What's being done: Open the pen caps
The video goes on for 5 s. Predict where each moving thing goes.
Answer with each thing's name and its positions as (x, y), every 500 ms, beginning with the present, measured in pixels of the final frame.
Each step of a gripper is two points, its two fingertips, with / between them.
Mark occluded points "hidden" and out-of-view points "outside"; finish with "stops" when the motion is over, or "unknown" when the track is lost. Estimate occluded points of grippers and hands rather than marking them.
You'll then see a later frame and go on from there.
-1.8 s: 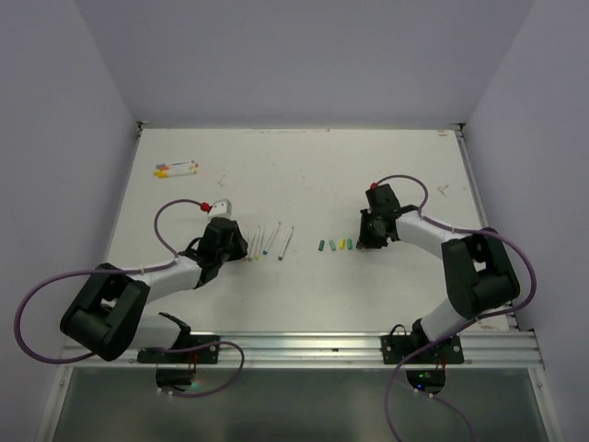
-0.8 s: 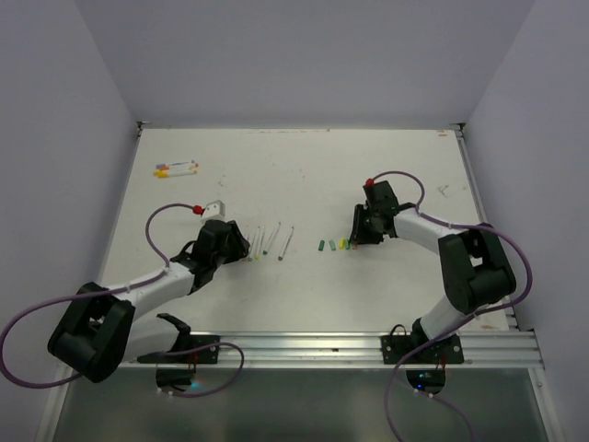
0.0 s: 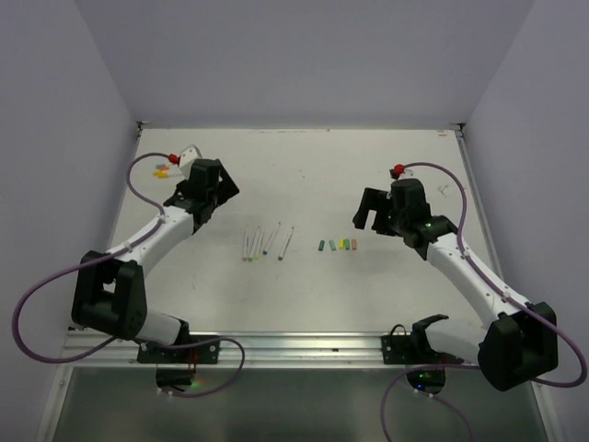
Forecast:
white marker with amber end: (179, 174) hidden hidden hidden hidden hidden hidden hidden hidden (234, 211) (281, 237)
amber cap: (163, 175) hidden hidden hidden hidden hidden hidden hidden hidden (233, 192) (288, 218)
robot's left gripper: (209, 199)/(231, 186) (180, 183)/(199, 165) (179, 178)/(196, 161) (174, 179)/(191, 162) (173, 185)/(189, 168) (172, 190)/(188, 173) (177, 193)/(186, 182) (182, 200)/(182, 200) (206, 221)/(206, 221) (239, 227)/(239, 227) (281, 258)/(281, 258)
robot's right gripper: (354, 219)/(384, 225) (345, 226)/(372, 231) (343, 226)/(370, 231) (342, 228)/(369, 233) (341, 228)/(368, 233) (341, 228)/(368, 233) (342, 228)/(369, 232) (347, 224)/(375, 229) (344, 236)/(371, 241) (328, 230)/(349, 234) (303, 229)/(322, 231)

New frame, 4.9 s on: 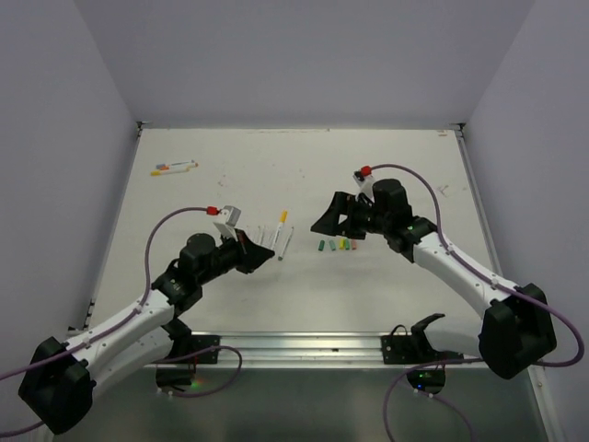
white marker with amber end: (277, 235) (293, 243) (302, 248) (302, 249) (303, 250) (303, 250) (304, 250) (305, 253) (302, 260) (299, 265) (269, 249)
amber cap: (283, 216) (300, 225) (309, 229) (308, 230) (308, 231) (307, 231) (308, 230) (308, 233) (306, 239) hidden hidden
robot's left gripper: (273, 252)/(273, 252) (290, 260)/(290, 260) (296, 262)/(296, 262) (298, 263)/(298, 263) (298, 260)/(306, 264) (308, 262)/(309, 263) (304, 259)/(305, 259) (308, 262)/(310, 263) (315, 271)/(316, 271) (308, 273)/(308, 274) (278, 258)/(279, 258)
robot's right gripper: (312, 228)/(331, 231) (300, 223)/(315, 225) (297, 222)/(303, 223) (295, 224)/(298, 224) (295, 228)/(297, 228) (292, 228)/(294, 228) (291, 226)/(293, 226) (294, 227)/(296, 227) (288, 233)/(288, 233) (289, 235)/(289, 235) (316, 212)/(319, 213)

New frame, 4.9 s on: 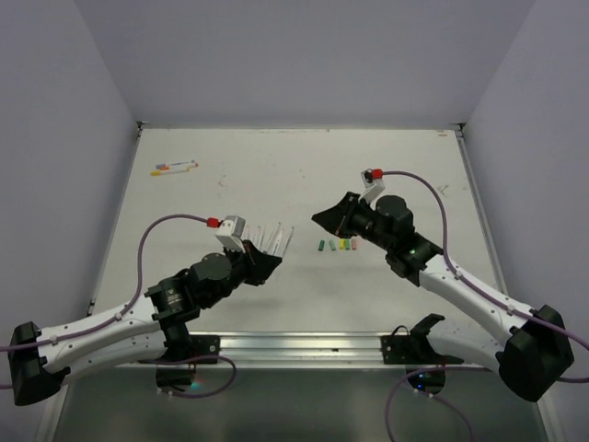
white marker with amber end: (275, 251) (240, 238) hidden hidden (235, 252) (239, 250) stops
amber cap: hidden hidden (373, 242) (369, 246) (367, 246) (362, 248) stops
robot's left gripper: (278, 258)/(279, 258) (246, 243)/(247, 243) (221, 252)/(223, 251) (225, 249)/(227, 248) (233, 254)/(237, 253) (231, 252)/(239, 249) (224, 243)/(239, 238) (206, 206)/(225, 192) (169, 181)/(185, 163) (163, 185)/(177, 167) (162, 175)/(175, 156)
robot's right gripper: (314, 216)/(316, 216) (353, 219)/(356, 220) (367, 240)/(370, 241) (363, 246)/(366, 247) (360, 245)/(363, 246) (356, 243)/(361, 244) (354, 243)/(367, 245) (359, 229)/(389, 232) (352, 228)/(381, 232) (349, 227)/(377, 231) (346, 227)/(374, 231)

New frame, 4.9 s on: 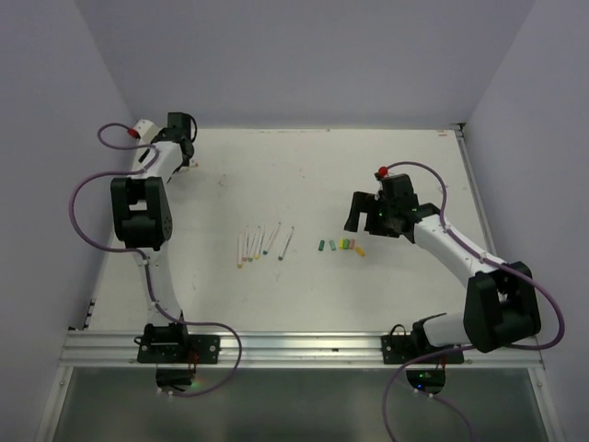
robot's left gripper: (161, 177)/(174, 159) (168, 183)/(180, 167) (169, 186)/(181, 169) (169, 186)/(181, 169) (169, 190)/(181, 173) (169, 191)/(181, 174) (171, 192)/(182, 175) (172, 188)/(183, 171) (169, 189)/(178, 173) (172, 189)/(172, 189) (178, 208)/(178, 208)

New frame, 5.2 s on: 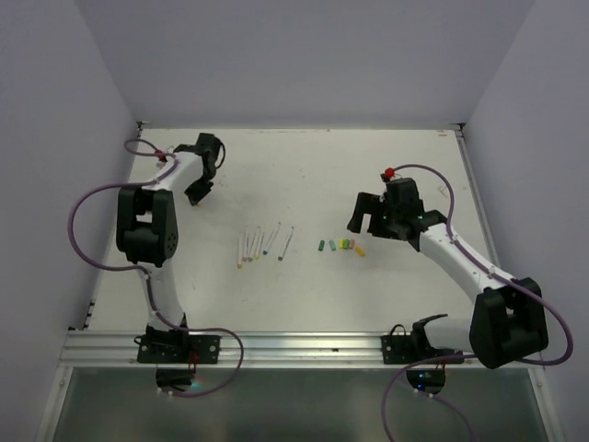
white marker with amber end: (196, 189) (233, 205) (278, 232) (289, 246) (291, 249) (292, 249) (293, 250) (290, 250) (277, 249) (252, 249) (227, 250)
amber cap: hidden (228, 186) (283, 212) (295, 228) (296, 230) (295, 230) (295, 231) (299, 225) (305, 214) hidden (374, 228)
robot's left gripper: (194, 202)/(194, 202) (237, 217)/(237, 217) (278, 247)/(278, 247) (289, 262)/(289, 262) (291, 259)/(291, 259) (290, 258)/(294, 259) (298, 258)/(298, 259) (296, 258)/(296, 258) (284, 260)/(285, 261) (257, 254)/(258, 254) (226, 249)/(226, 248)
robot's right gripper: (348, 227)/(377, 231) (339, 226)/(363, 229) (303, 233)/(326, 232) (286, 228)/(302, 228) (286, 225)/(289, 225) (285, 229)/(288, 230) (284, 228)/(287, 228) (285, 224)/(288, 225) (327, 184)/(330, 185) (348, 198)/(352, 199) (369, 234)/(373, 235)

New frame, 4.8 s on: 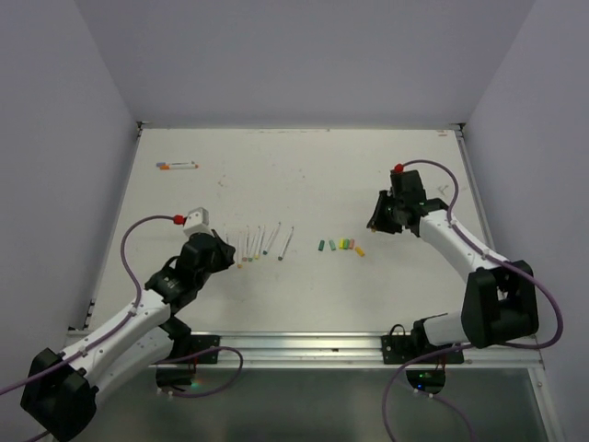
amber cap: (374, 228) hidden (368, 249) stops
robot's left gripper: (232, 249)/(232, 249) (224, 257)/(225, 257) (230, 258)/(231, 257) (228, 258)/(235, 255) (210, 243)/(231, 233) (189, 199)/(213, 184) (178, 167)/(201, 150) (178, 163)/(201, 150) (175, 162)/(198, 152) (175, 170)/(197, 159) (171, 180)/(192, 166)
robot's right gripper: (369, 226)/(373, 227) (368, 245)/(372, 246) (365, 248)/(369, 249) (362, 246)/(368, 248) (358, 241)/(380, 246) (359, 224)/(387, 231) (356, 224)/(384, 231) (353, 227)/(379, 233) stops

